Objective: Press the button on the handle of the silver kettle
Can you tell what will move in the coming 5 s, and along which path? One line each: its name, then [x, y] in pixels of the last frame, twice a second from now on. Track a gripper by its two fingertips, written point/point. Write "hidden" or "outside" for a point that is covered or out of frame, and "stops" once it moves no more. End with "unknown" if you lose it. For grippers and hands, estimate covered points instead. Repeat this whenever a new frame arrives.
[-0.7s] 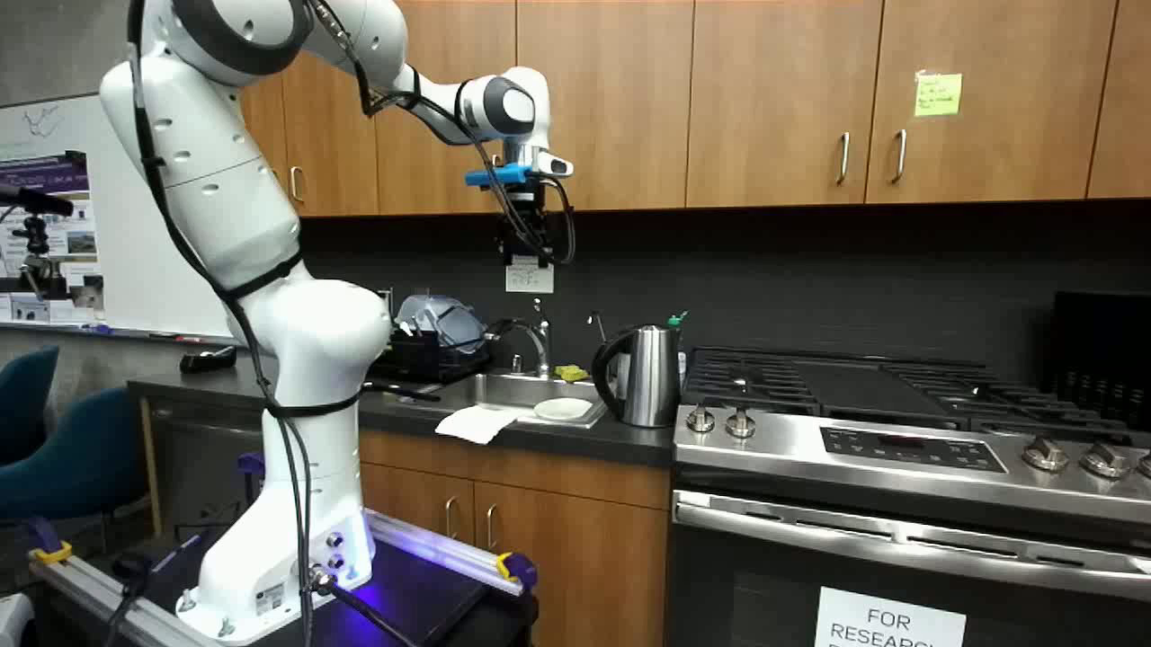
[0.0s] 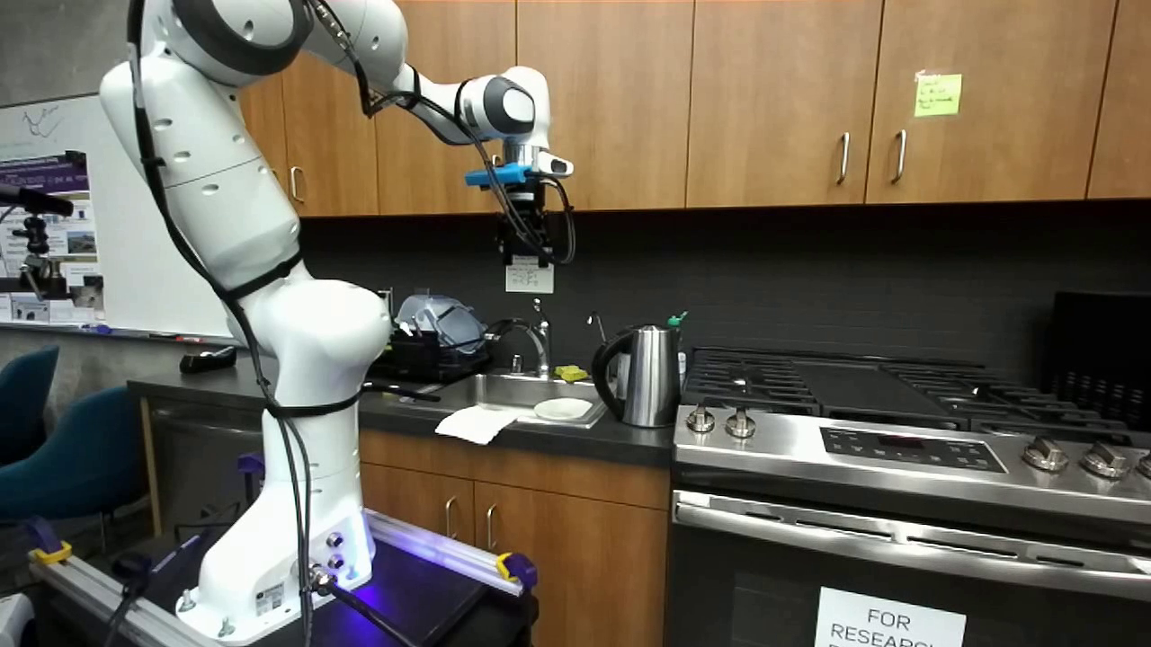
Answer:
gripper: [543, 267]/[510, 265] [543, 267]/[510, 265] [550, 266]/[518, 266] [561, 273]/[534, 275] [562, 281]/[545, 284] [554, 312]/[543, 313] [548, 337]/[543, 337] [556, 335]/[556, 335] [567, 331]/[567, 331] [576, 337]/[576, 337] [586, 343]/[586, 343]

